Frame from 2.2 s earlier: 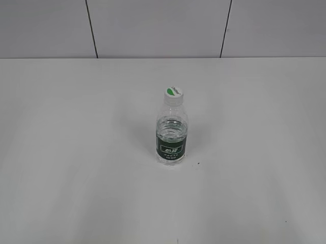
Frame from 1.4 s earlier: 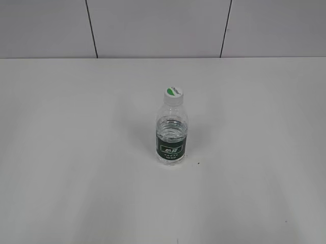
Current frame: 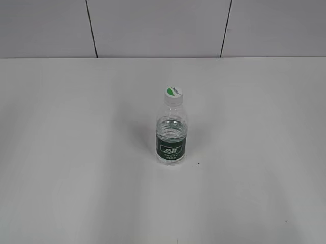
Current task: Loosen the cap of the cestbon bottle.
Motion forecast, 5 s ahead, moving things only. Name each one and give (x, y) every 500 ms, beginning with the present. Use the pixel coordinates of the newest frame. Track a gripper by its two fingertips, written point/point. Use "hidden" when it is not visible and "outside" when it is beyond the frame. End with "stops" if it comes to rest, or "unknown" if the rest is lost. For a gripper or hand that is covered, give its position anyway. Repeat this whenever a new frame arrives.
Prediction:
robot's left gripper: outside outside (40, 45)/(56, 51) (106, 103)/(113, 116) (126, 123)/(130, 137) (134, 123)/(136, 142) (141, 123)/(144, 142) (165, 127)/(168, 147) (181, 128)/(185, 148) (182, 134)/(184, 148) (183, 134)/(186, 148)

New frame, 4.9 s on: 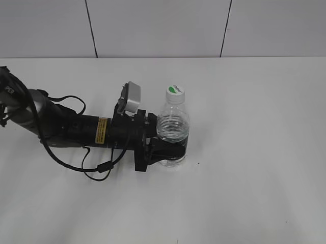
robot's right gripper: outside outside outside outside outside (277, 64)/(302, 69) (198, 63)/(220, 65) (169, 81)/(191, 82) (164, 88)/(186, 88) (164, 89)/(186, 89) (165, 94)/(187, 93)

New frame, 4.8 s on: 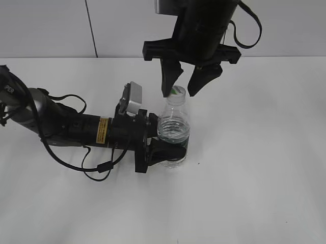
robot's right gripper: (165, 94)/(187, 93) (169, 94)/(184, 93) (170, 96)/(183, 91) (172, 99)/(177, 89) (176, 100)/(173, 88) (176, 100)/(173, 88) (178, 103)/(174, 84) (167, 86)/(179, 71) (165, 77)/(192, 77) (163, 88)/(190, 90) (164, 95)/(188, 96)

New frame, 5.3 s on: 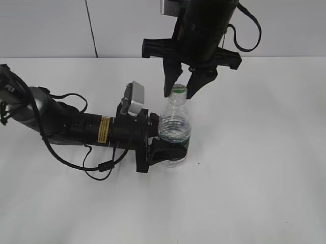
robot's right gripper: (167, 95)/(184, 96) (169, 98)/(182, 93) (174, 102)/(175, 90) (176, 102)/(173, 90) (176, 103)/(173, 90) (173, 105)/(171, 85) (161, 75)/(178, 61) (166, 73)/(195, 72) (162, 81)/(191, 83) (160, 88)/(189, 89) (164, 96)/(191, 97)

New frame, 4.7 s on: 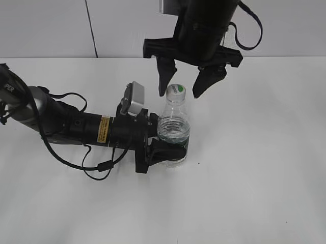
white and green bottle cap: (176, 93) (177, 92) (177, 92) (176, 93) (176, 93) (176, 90) (180, 79) (213, 65) (261, 97) (272, 125) (270, 135)
robot's right gripper: (162, 94)/(191, 95) (167, 96)/(187, 97) (169, 98)/(184, 94) (173, 101)/(178, 91) (176, 101)/(175, 89) (177, 99)/(174, 86) (177, 87)/(175, 74) (209, 68)/(216, 60) (257, 93)/(268, 92) (264, 131)/(277, 131) (261, 138)/(274, 138)

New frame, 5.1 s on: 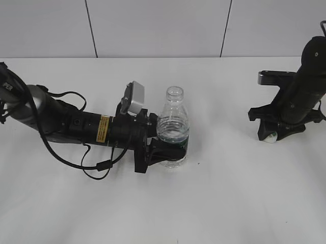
robot's left gripper: (183, 140)/(184, 154) (183, 140)/(184, 154) (181, 140)/(184, 156) (183, 138)/(185, 157) (187, 107)/(189, 127) (176, 54)/(181, 74) (77, 22)/(97, 39) (41, 57)/(67, 59) (31, 87)/(53, 89) (27, 102)/(44, 103) (4, 104)/(20, 104)
robot's right gripper: (260, 139)/(275, 138) (262, 119)/(283, 118) (274, 81)/(297, 81) (276, 76)/(299, 76) (276, 76)/(299, 76) (277, 75)/(300, 75) (286, 38)/(310, 39) (289, 39)/(314, 39) (309, 75)/outside (319, 67)/outside outside

